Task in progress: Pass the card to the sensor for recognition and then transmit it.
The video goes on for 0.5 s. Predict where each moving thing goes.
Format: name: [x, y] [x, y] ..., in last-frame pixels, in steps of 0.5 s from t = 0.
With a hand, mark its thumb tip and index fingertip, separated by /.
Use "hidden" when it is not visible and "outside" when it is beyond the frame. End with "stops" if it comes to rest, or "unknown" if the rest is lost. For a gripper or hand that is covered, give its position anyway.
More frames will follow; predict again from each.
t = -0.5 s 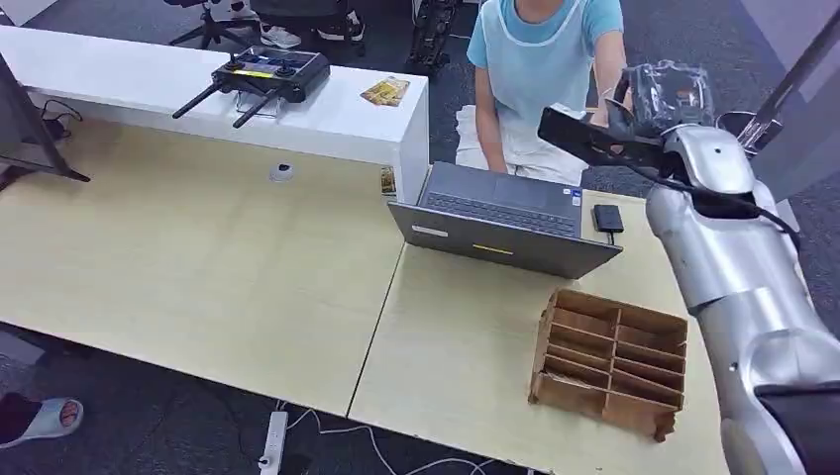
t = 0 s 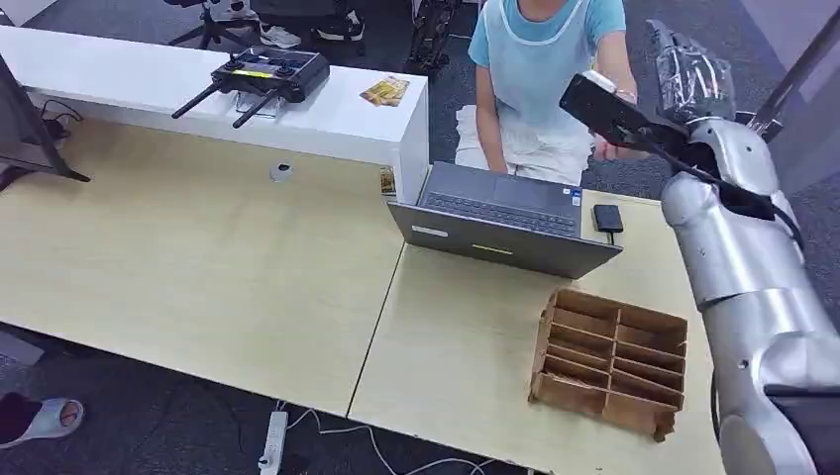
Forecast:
five-fingered robot hand: [617, 101]/[652, 22] [625, 117]/[696, 34]
human hand: [640, 138]/[635, 155] [672, 191]/[671, 211]

